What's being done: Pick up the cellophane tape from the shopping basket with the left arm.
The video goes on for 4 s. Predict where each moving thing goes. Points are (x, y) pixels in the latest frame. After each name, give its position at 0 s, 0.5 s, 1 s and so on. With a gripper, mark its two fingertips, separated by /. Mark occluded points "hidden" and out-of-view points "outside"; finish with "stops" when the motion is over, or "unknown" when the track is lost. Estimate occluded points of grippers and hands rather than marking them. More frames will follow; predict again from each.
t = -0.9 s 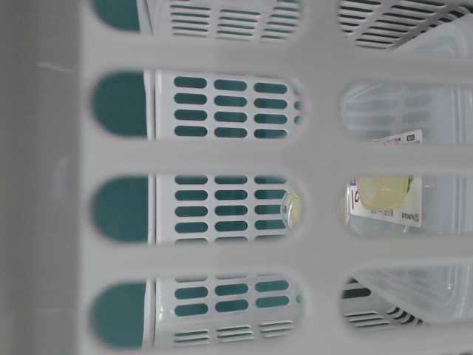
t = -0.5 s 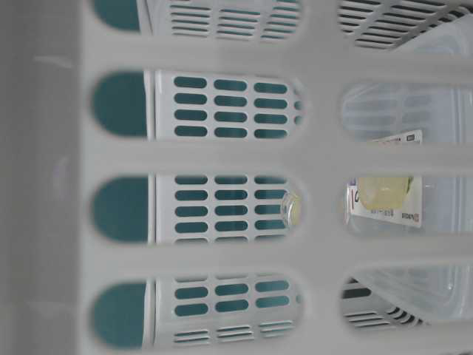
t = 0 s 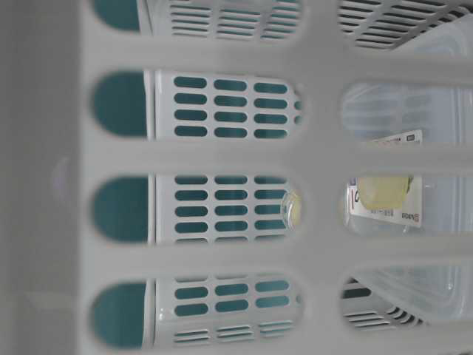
yellowish cellophane tape roll: (383, 181) (383, 181) (383, 181) (383, 181) (386, 181) hidden hidden hidden (90, 169)
black and white robot gripper: outside (176, 201)/(171, 194) (271, 181)/(266, 169) (335, 167)/(331, 154) (426, 178)/(419, 161) (328, 173)/(323, 145) outside outside outside

